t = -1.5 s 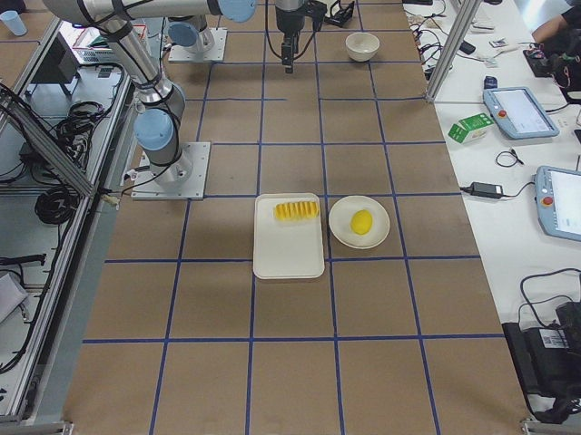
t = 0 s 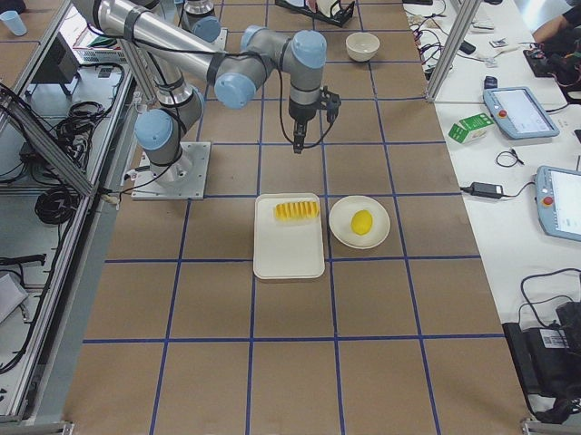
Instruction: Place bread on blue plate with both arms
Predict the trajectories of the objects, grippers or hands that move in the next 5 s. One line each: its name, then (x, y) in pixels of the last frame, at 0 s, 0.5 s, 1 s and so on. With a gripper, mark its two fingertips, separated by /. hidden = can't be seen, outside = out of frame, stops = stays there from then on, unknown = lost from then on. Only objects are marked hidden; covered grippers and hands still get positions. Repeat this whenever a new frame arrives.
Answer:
ridged yellow bread: (297, 210) (297, 210) (297, 210) (296, 208) (295, 206) (297, 196) (306, 171) (314, 146) (319, 123) (320, 108) (320, 102)
black robot gripper: (298, 153)/(298, 147) (299, 183)/(299, 175) (299, 212)/(299, 203) (300, 215)/(300, 206) (300, 211)/(300, 203) (302, 200)/(303, 192) (311, 174)/(312, 167) (318, 149)/(319, 143) (322, 127)/(323, 120) (323, 112)/(324, 105) (322, 106)/(323, 99)

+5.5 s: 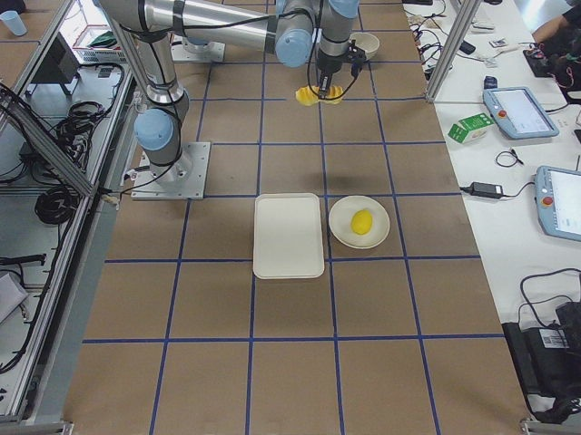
black robot gripper: (322, 98)/(323, 92) (324, 97)/(325, 91) (326, 95)/(326, 90) (327, 89)/(327, 84) (323, 88)/(324, 82) (318, 90)/(318, 84) (314, 93)/(315, 85) (311, 96)/(311, 87) (311, 88)/(311, 80) stops

